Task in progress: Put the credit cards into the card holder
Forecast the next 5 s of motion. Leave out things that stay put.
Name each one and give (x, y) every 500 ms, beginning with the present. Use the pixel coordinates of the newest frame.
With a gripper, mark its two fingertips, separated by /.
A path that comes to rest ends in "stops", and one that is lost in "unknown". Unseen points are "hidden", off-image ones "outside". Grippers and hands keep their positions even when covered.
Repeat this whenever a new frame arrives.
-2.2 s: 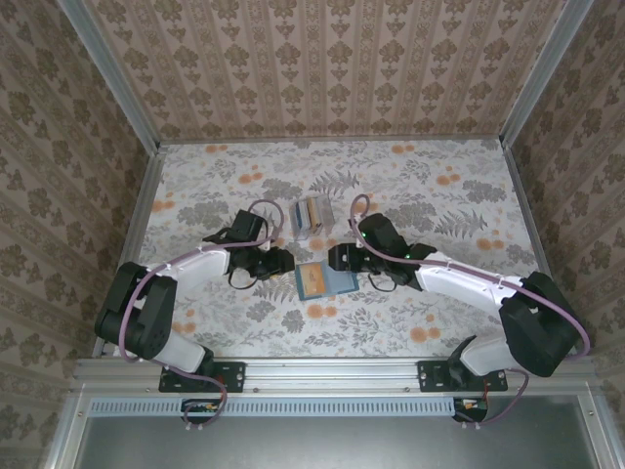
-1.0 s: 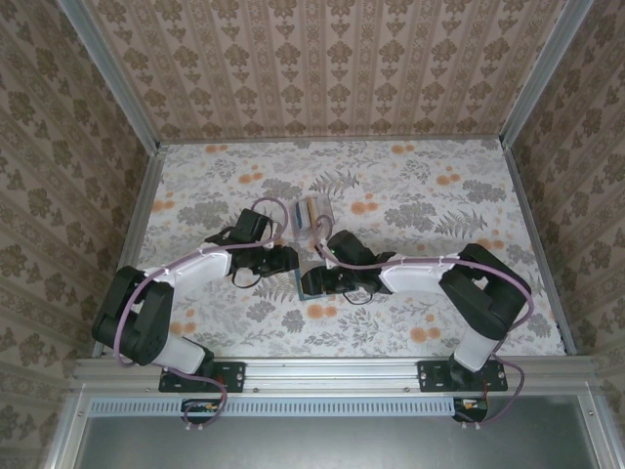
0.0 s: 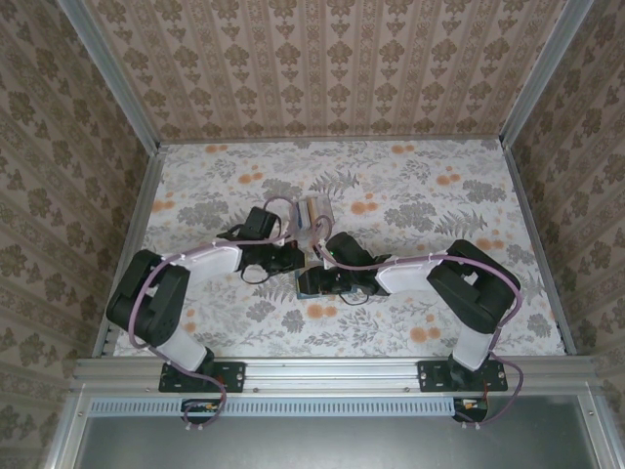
clear box of cards: (312, 216) (312, 216) (312, 216) (312, 216) (308, 218) (303, 219) (302, 219) (302, 220) (300, 218) (308, 220) (330, 225)
orange credit card: (313, 212) (313, 212) (313, 212) (313, 212) (308, 214) (302, 215) (301, 215) (302, 217) (301, 216) (311, 218) (335, 221)
robot's right gripper: (299, 287)/(311, 286) (301, 277)/(316, 277) (318, 212)/(336, 213) (307, 211)/(323, 210) (298, 216)/(313, 216) (299, 208)/(305, 209) (302, 212)/(311, 213) (301, 215)/(315, 215) (293, 211)/(308, 212) (306, 217)/(319, 217) (344, 212)/(359, 212)

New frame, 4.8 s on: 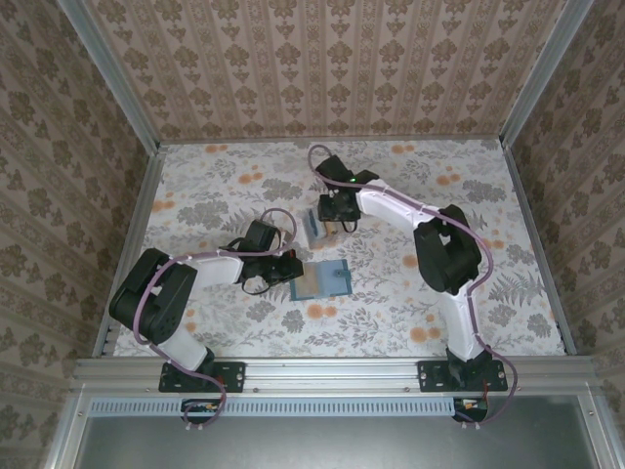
clear box of cards: (321, 226) (343, 224) (340, 227) (338, 228) stops
orange credit card: (327, 222) (348, 221) (345, 224) (343, 224) (342, 223) (345, 224) (353, 235) (332, 270) (328, 274) stops
robot's right gripper: (327, 215)/(341, 215) (341, 218)/(356, 218) (335, 221)/(348, 222) (336, 217)/(345, 219) (340, 218)/(342, 218) (349, 215)/(350, 215) (355, 236)/(356, 236) (336, 265)/(337, 265) (332, 269)/(333, 269) stops

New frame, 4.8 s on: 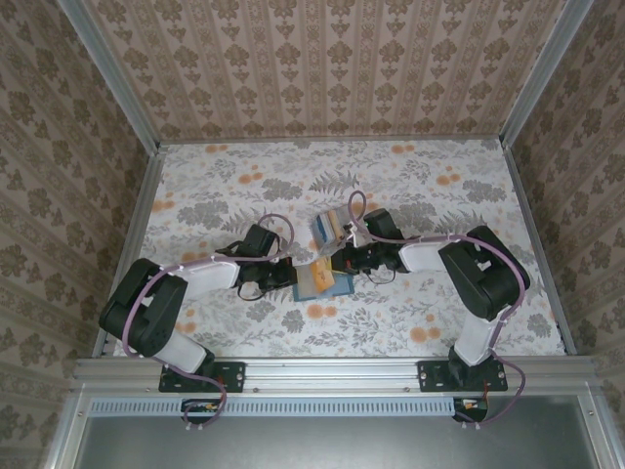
orange credit card: (322, 275) (329, 283) (330, 281) (327, 279) (324, 277) (316, 280) (309, 283) stops
robot's left gripper: (295, 281)/(295, 281) (295, 281)/(295, 281) (295, 281)/(295, 281) (295, 281)/(296, 281) (296, 281)/(296, 281) (296, 281)/(296, 281) (292, 283)/(292, 283) (289, 293)/(289, 293) (293, 292)/(293, 292) (286, 291)/(287, 291) (280, 289)/(291, 286)
robot's right gripper: (327, 268)/(328, 268) (335, 278)/(336, 278) (337, 276)/(337, 276) (332, 277)/(333, 278) (332, 272)/(333, 272) (323, 276)/(323, 276) (317, 280)/(318, 280) (318, 277)/(318, 277) (316, 273)/(317, 274) (324, 276)/(333, 278) (344, 276)/(360, 274)

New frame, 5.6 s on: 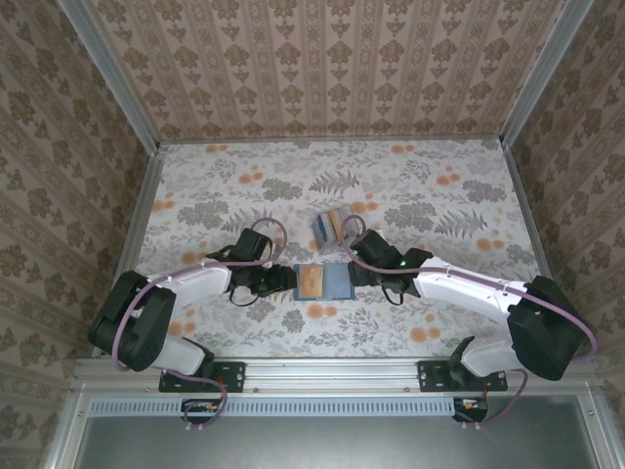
orange credit card: (311, 280) (311, 280) (311, 280) (311, 280) (304, 280) hidden hidden (332, 280) (331, 280) (332, 280) hidden
robot's left gripper: (282, 288)/(295, 285) (284, 288)/(297, 284) (284, 287)/(297, 283) (288, 284)/(300, 280) (291, 282)/(302, 279) (299, 277)/(311, 274) (311, 275)/(323, 273) (315, 276)/(331, 274) (314, 272)/(328, 272) (316, 273)/(328, 272) (327, 277)/(339, 277)
robot's right gripper: (356, 270)/(377, 266) (346, 275)/(362, 271) (358, 269)/(358, 269) (361, 272)/(361, 272) (346, 275)/(346, 274) (332, 276)/(332, 276) (345, 276)/(346, 276) (350, 272)/(350, 272) (342, 274)/(357, 273) (347, 279)/(363, 277) (362, 275)/(365, 275)

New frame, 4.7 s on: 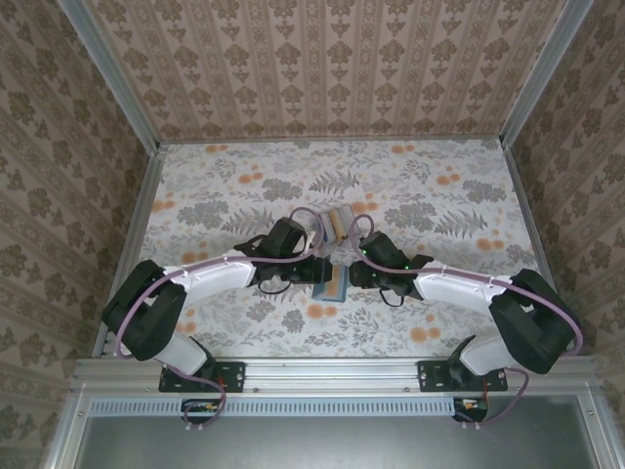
robot's left gripper: (319, 276)/(331, 275) (328, 278)/(340, 278) (333, 277)/(336, 277) (333, 280)/(334, 280) (327, 280)/(327, 280) (327, 280)/(327, 280) (325, 279)/(325, 279) (325, 279)/(325, 279) (325, 279)/(325, 279) (312, 270)/(313, 270) (248, 238)/(266, 233)
robot's right gripper: (354, 273)/(365, 273) (363, 274)/(363, 274) (355, 273)/(356, 273) (347, 276)/(347, 276) (338, 277)/(339, 277) (335, 277)/(335, 277) (332, 276)/(332, 276) (331, 277)/(331, 277) (330, 279)/(330, 279) (330, 280)/(332, 279) (333, 246)/(352, 238)

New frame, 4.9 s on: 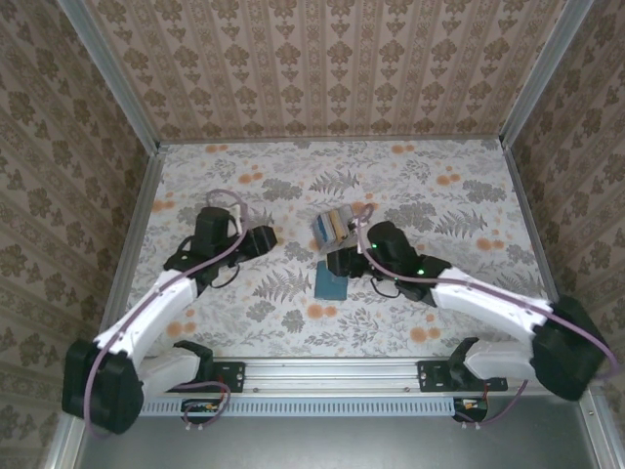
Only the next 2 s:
robot's left gripper: (261, 241)/(275, 236) (212, 229)/(248, 236) (186, 229)/(223, 234) (185, 234)/(218, 232) (191, 220)/(224, 220)
robot's right gripper: (327, 257)/(341, 252) (384, 237)/(421, 228) (424, 230)/(462, 232) (421, 228)/(455, 229) (420, 213)/(455, 214)

